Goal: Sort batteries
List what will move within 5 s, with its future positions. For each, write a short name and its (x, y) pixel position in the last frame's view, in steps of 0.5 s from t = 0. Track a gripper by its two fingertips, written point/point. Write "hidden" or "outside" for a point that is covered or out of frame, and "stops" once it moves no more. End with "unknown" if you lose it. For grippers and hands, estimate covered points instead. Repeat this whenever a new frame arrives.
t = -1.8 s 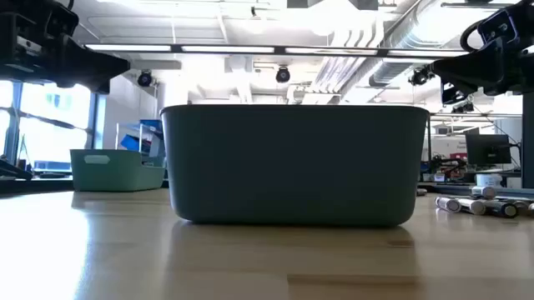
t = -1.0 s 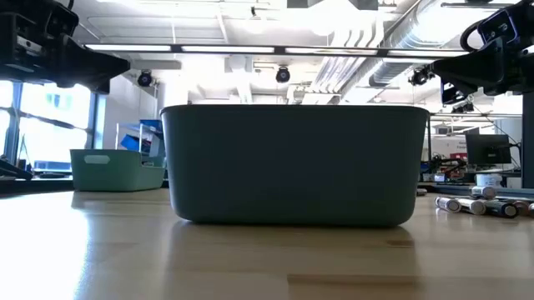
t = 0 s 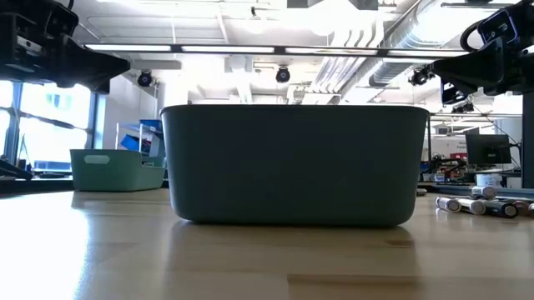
silver battery: (484, 192) (484, 192) (484, 192) (484, 192) (484, 192) (484, 192) (484, 192) (485, 192) (468, 174) (425, 129) (399, 103)
silver battery: (448, 204) (448, 204) (448, 204) (448, 204) (448, 204) (448, 204) (448, 204) (448, 204) (441, 204) (424, 203) (413, 203)
silver battery: (471, 206) (471, 206) (471, 206) (471, 206) (471, 206) (471, 206) (471, 206) (471, 206) (466, 206) (453, 205) (448, 205)
black and copper battery: (496, 208) (496, 208) (496, 208) (496, 208) (496, 208) (496, 208) (496, 208) (496, 208) (492, 208) (482, 208) (479, 208)
robot's left gripper: (127, 65)/(127, 65) (127, 65)/(127, 65) (126, 19)/(126, 18) (131, 29)/(131, 29) (133, 32)/(132, 32) (131, 23)/(131, 23) stops
robot's right gripper: (433, 68)/(433, 68) (433, 60)/(433, 60) (424, 20)/(424, 20) (382, 56)/(382, 56) (425, 110)/(429, 112) (449, 150)/(472, 155) (469, 176)/(498, 176) (461, 186)/(488, 184) (470, 201)/(487, 199) (465, 180)/(469, 179) (328, 65)/(330, 68)

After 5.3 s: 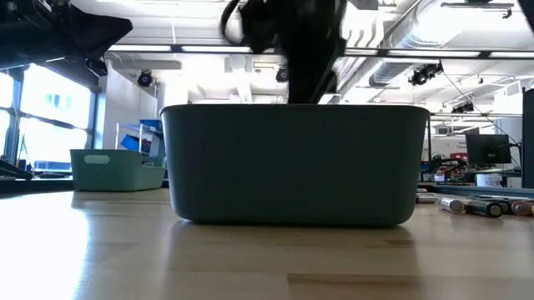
silver battery: (422, 198) (416, 197) (412, 197) (412, 197) (414, 197) (414, 197) (414, 197) hidden hidden (305, 55) hidden
robot's right gripper: (294, 127)/(295, 129) (310, 193)/(310, 193) (316, 202)/(314, 202) (315, 200)/(309, 200) (317, 89)/(312, 94) (399, 151)/(394, 149) (406, 187)/(401, 184) (420, 211)/(417, 210) (352, 119)/(353, 119) (286, 114)/(286, 115) (306, 191)/(305, 192)

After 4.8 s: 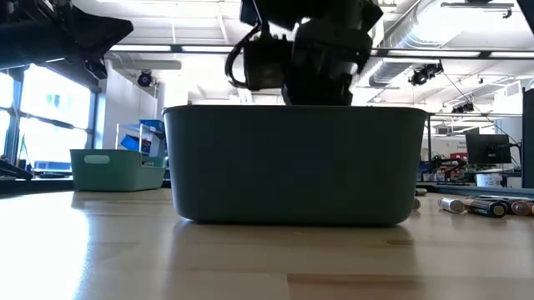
silver battery: (410, 203) (410, 203) (410, 203) (410, 203) (410, 203) (410, 203) (418, 203) (411, 165) (393, 102) hidden hidden
robot's right gripper: (299, 177)/(299, 178) (309, 205)/(307, 206) (302, 189)/(299, 192) (330, 106)/(326, 106) (429, 164)/(432, 162) (393, 170)/(413, 176) (403, 202)/(424, 206) (422, 208)/(424, 208) (388, 99)/(389, 99) (299, 93)/(299, 95) (309, 171)/(308, 173)

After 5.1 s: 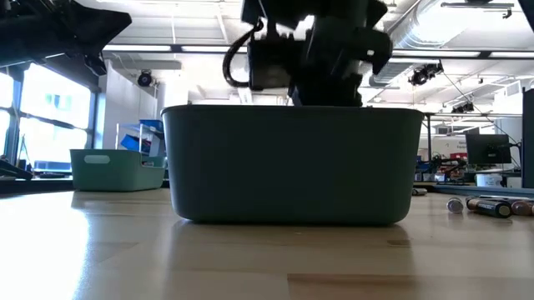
black and copper battery: (489, 208) (489, 208) (489, 208) (489, 208) (489, 208) (489, 208) (491, 208) (492, 209) (499, 209) (507, 210) (516, 210)
silver and black battery: (492, 205) (492, 205) (492, 205) (492, 205) (492, 205) (489, 205) (480, 205) (471, 204) (468, 204) stops
robot's right gripper: (309, 181)/(308, 182) (308, 199)/(307, 199) (306, 198)/(302, 198) (325, 117)/(321, 114) (431, 118)/(441, 120) (435, 181)/(458, 184) (441, 199)/(464, 200) (441, 215)/(454, 215) (423, 142)/(425, 142) (292, 74)/(292, 76) (286, 173)/(285, 175)

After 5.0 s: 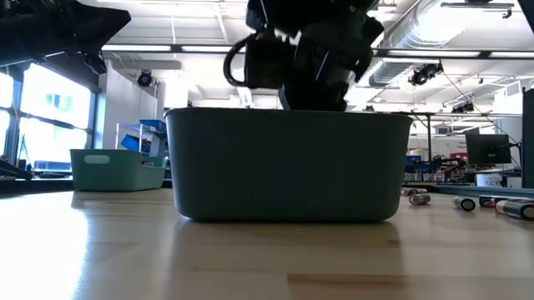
black and copper battery: (516, 210) (516, 210) (516, 210) (516, 210) (516, 210) (516, 210) (516, 210) (516, 210) (509, 210) (489, 209) (471, 209)
black and red battery: (496, 202) (496, 202) (496, 202) (496, 202) (496, 202) (496, 202) (496, 202) (497, 202) (459, 174) hidden hidden
robot's right gripper: (286, 173)/(285, 175) (305, 186)/(304, 187) (312, 206)/(310, 207) (310, 207)/(302, 208) (290, 144)/(285, 145) (377, 99)/(376, 97) (481, 182)/(494, 181) (483, 203)/(501, 203) (479, 203)/(480, 203) (305, 83)/(305, 84) (224, 157)/(223, 158)

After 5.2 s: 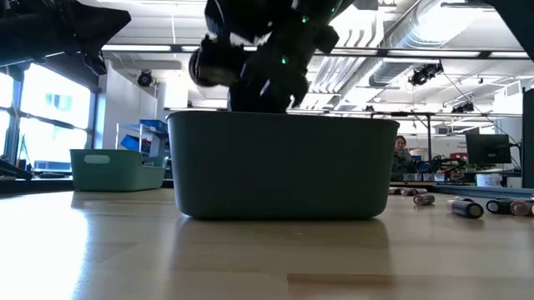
black and copper battery: (466, 208) (452, 208) (438, 207) (435, 207) (441, 208) (442, 208) (436, 208) stops
silver and black battery: (464, 203) (464, 203) (464, 203) (464, 203) (464, 203) (470, 204) (484, 206) stops
silver battery: (424, 199) (424, 199) (424, 199) (424, 199) (424, 199) (427, 199) (438, 200) stops
robot's right gripper: (222, 173)/(222, 174) (226, 187)/(225, 188) (228, 173)/(227, 175) (346, 115)/(343, 114) (504, 175)/(508, 169) outside outside outside outside outside (499, 182)/(499, 182)

